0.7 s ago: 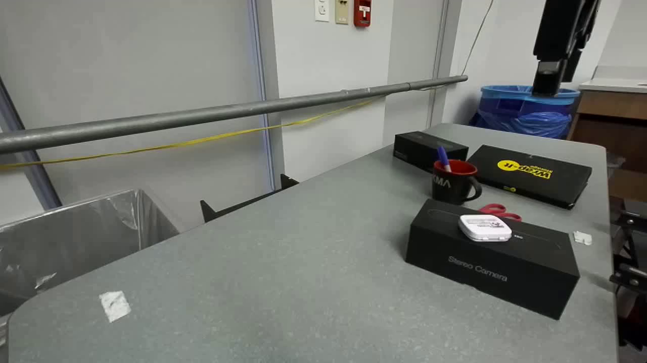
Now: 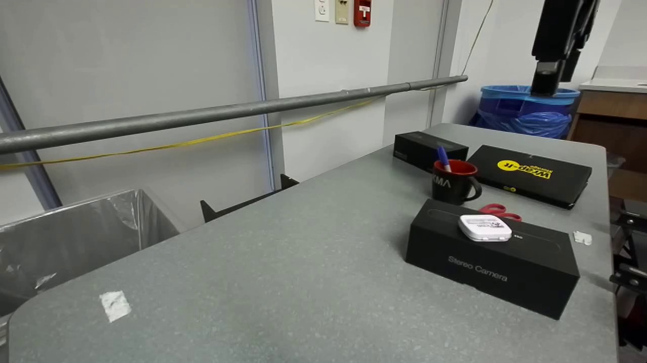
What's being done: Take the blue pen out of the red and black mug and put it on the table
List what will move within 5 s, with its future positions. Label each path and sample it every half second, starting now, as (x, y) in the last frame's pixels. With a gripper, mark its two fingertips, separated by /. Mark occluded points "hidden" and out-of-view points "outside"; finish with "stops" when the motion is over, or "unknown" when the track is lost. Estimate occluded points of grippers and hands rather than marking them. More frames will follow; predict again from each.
blue-capped pen: (448, 171) (448, 171) (448, 171) (448, 171) (448, 171) (448, 171) (448, 171) (447, 171) (442, 163) (433, 135) (416, 150)
black robot gripper: (542, 96)/(565, 82) (513, 101)/(540, 90) (484, 105)/(515, 98) (463, 114)/(497, 107) (449, 130)/(482, 121) (434, 146)/(468, 135) (429, 157)/(456, 148) (434, 154)/(447, 149) (432, 141)/(438, 139) (426, 112)/(433, 110) (409, 126)/(416, 124)

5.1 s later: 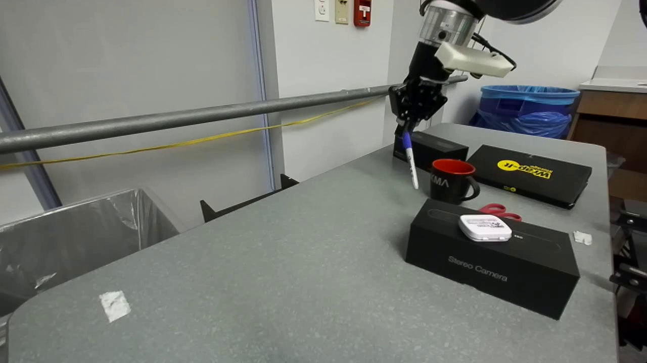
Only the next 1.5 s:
blue-capped pen: (410, 159) (407, 177) (404, 194) (410, 199)
black robot gripper: (402, 135)/(409, 133) (398, 155)/(405, 153) (388, 171)/(401, 168) (376, 172)/(404, 167)

